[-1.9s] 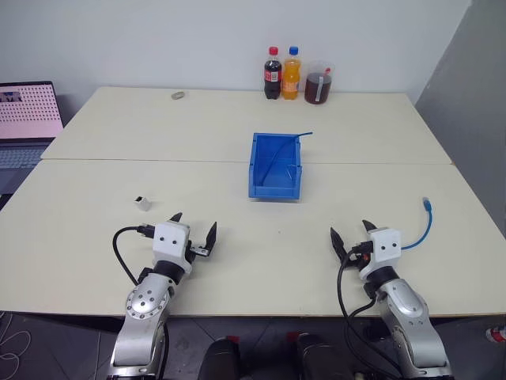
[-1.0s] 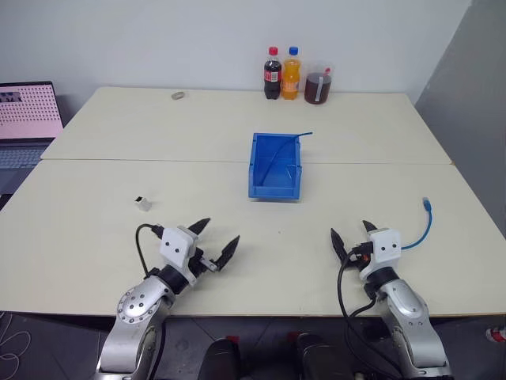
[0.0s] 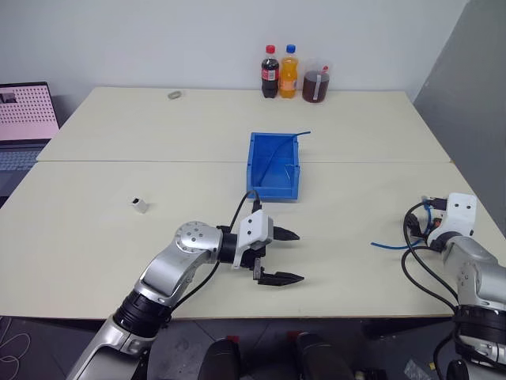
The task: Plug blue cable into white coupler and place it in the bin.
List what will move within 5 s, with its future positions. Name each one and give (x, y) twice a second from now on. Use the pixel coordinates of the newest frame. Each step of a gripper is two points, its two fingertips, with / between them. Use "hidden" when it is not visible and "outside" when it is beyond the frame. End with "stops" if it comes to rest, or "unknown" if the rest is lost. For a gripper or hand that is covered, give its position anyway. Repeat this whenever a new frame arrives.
blue cable with plug: (415, 238) (418, 240) (410, 225) (303, 235) (294, 241) (296, 241) (297, 241) (300, 241) (326, 220) (345, 203) (347, 204)
white coupler: (140, 206) (140, 206) (134, 208) (137, 203) (142, 200) (145, 200) (149, 200) (151, 199) (148, 200) stops
left gripper: (300, 238)/(304, 278) (299, 238)/(303, 279) (255, 256)/(260, 295) (204, 251)/(217, 281) (201, 241)/(215, 268) (216, 241)/(226, 260) (231, 241)/(237, 253) (243, 241)/(245, 247) (256, 231)/(259, 237) (265, 222)/(268, 228) (266, 224)/(269, 229)
right gripper: (410, 214)/(436, 211) (412, 217)/(425, 213) (387, 196)/(389, 192) (266, 226)/(267, 222) (260, 246)/(257, 223) (266, 249)/(268, 222) (271, 251)/(280, 220) (277, 255)/(289, 219) (280, 251)/(294, 220) (281, 237)/(295, 213) (270, 228)/(281, 209)

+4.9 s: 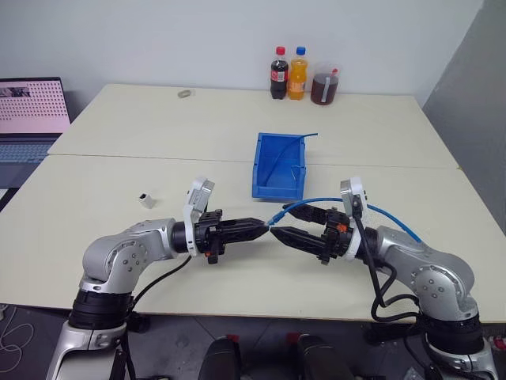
blue cable with plug: (346, 203) (349, 207) (348, 213) (346, 209) (345, 203) (346, 198) (346, 197) (346, 196) (346, 196) (347, 196) (362, 210)
white coupler: (145, 201) (145, 201) (145, 201) (145, 201) (145, 201) (148, 200) hidden hidden hidden hidden (246, 227)
left gripper: (266, 222)/(269, 228) (266, 228)/(270, 234) (269, 227)/(271, 236) (225, 223)/(242, 230) (168, 218)/(205, 221) (135, 222)/(174, 207) (133, 218)/(167, 199) (135, 212)/(165, 194) (141, 207)/(158, 197) (153, 203)/(164, 199) (214, 215)/(222, 222)
right gripper: (270, 229)/(282, 207) (270, 225)/(274, 216) (271, 232)/(272, 226) (272, 225)/(274, 220) (274, 215)/(276, 210) (275, 210)/(277, 204) (275, 208)/(277, 204) (275, 208)/(277, 203) (275, 208)/(277, 203) (276, 208)/(278, 203) (286, 220)/(289, 215)

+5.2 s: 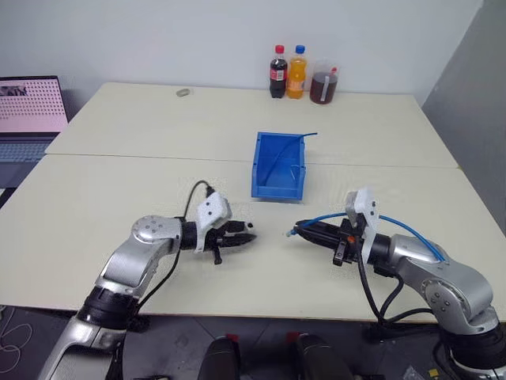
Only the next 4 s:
blue cable with plug: (372, 219) (371, 222) (338, 222) (333, 222) (325, 222) (318, 221) (312, 221) (332, 169) (336, 127)
white coupler: (246, 227) (258, 253) (261, 253) (261, 253) (260, 253) (260, 255) (259, 257) (266, 201) (270, 155)
left gripper: (251, 225)/(257, 237) (262, 250)/(264, 264) (264, 249)/(266, 264) (264, 249)/(266, 264) (264, 249)/(266, 264) (263, 251)/(266, 265) (262, 253)/(265, 268) (245, 209)/(257, 232) (234, 165)/(254, 196)
right gripper: (293, 229)/(296, 222) (294, 235)/(296, 229) (272, 248)/(273, 241) (267, 248)/(268, 241) (263, 249)/(264, 241) (262, 251)/(262, 244) (259, 254)/(259, 247) (270, 194)/(271, 188) (276, 145)/(278, 140)

